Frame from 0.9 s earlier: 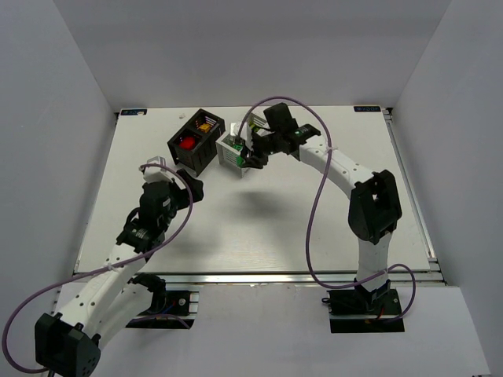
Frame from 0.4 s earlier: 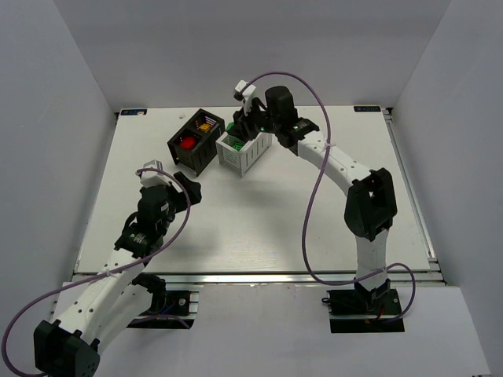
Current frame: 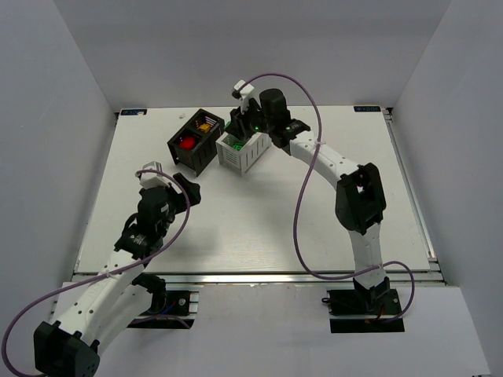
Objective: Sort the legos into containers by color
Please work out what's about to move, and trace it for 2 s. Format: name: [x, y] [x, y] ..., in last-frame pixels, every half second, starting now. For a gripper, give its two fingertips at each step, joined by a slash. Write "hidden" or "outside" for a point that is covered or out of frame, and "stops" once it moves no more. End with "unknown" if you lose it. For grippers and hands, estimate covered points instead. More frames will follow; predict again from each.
green lego brick: [229, 126] [232, 129] hidden [238, 145] [238, 145]
robot's left gripper: [175, 193]/[197, 184] [173, 193]/[196, 185] [173, 194]/[195, 185] [172, 186]/[195, 177] [177, 180]/[200, 171]
robot's right gripper: [227, 129]/[232, 124] [230, 132]/[236, 125] [229, 140]/[243, 124] [260, 133]/[277, 115] [295, 159]/[318, 146]

